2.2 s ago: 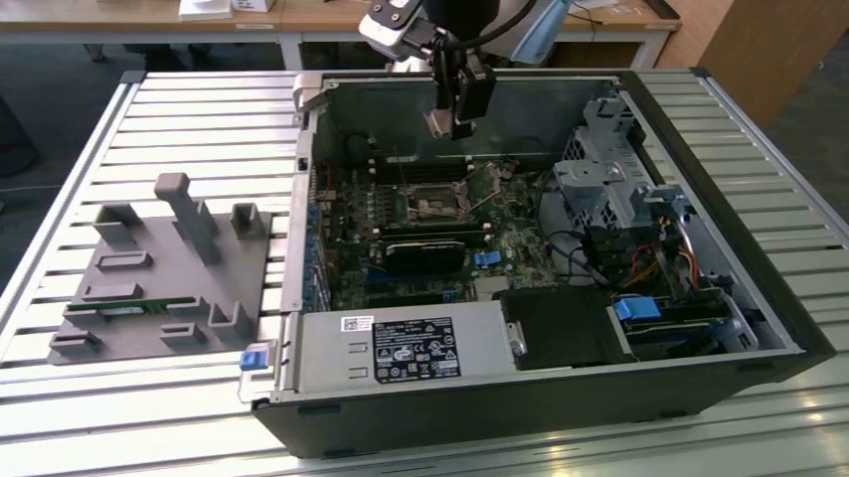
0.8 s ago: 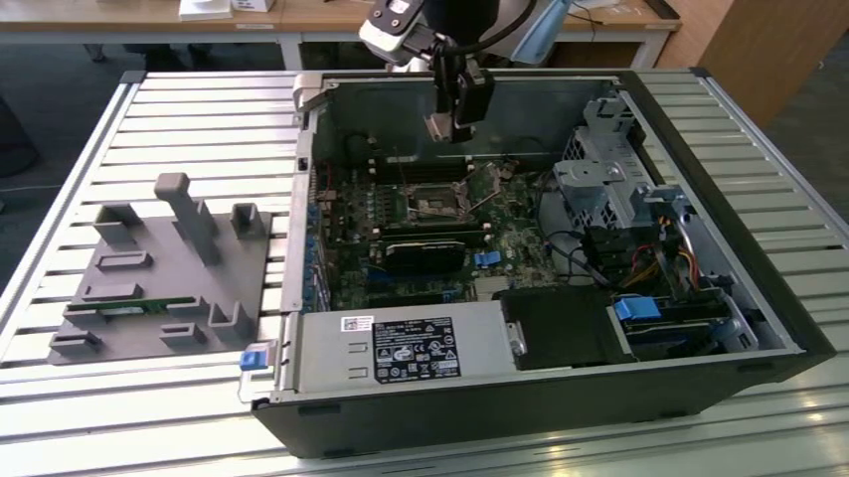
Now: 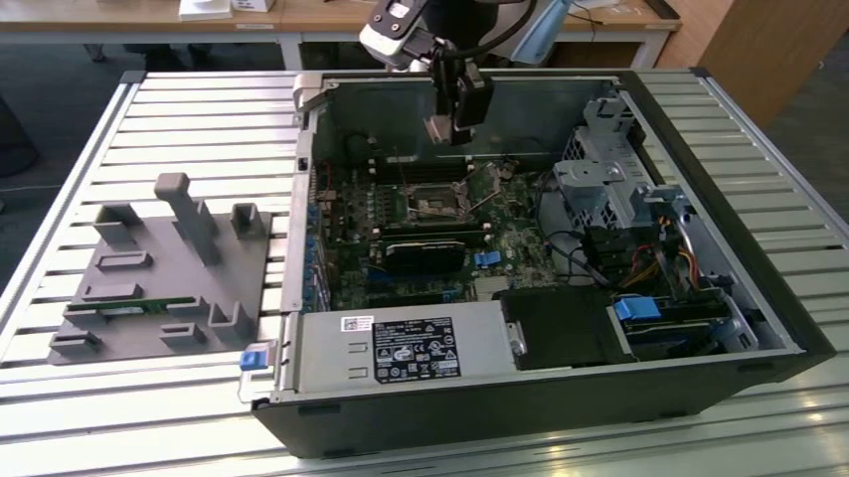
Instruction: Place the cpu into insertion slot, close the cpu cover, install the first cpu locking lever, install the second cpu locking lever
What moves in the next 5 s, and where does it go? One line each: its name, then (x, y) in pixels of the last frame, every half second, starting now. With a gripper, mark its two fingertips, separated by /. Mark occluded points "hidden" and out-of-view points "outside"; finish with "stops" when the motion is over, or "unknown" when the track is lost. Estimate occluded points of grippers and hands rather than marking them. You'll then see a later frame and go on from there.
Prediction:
silver CPU chip: (443, 129) (443, 130) (442, 131) (442, 132) (442, 134) (442, 135) (442, 137) (442, 138) (442, 140) stops
gripper: (458, 153)/(446, 128) (457, 155)/(446, 130) (457, 156)/(446, 131) (457, 157)/(445, 132) (457, 158)/(445, 133) (457, 160)/(445, 135) (457, 162)/(445, 137) (456, 163)/(445, 138) (456, 164)/(444, 139) stops

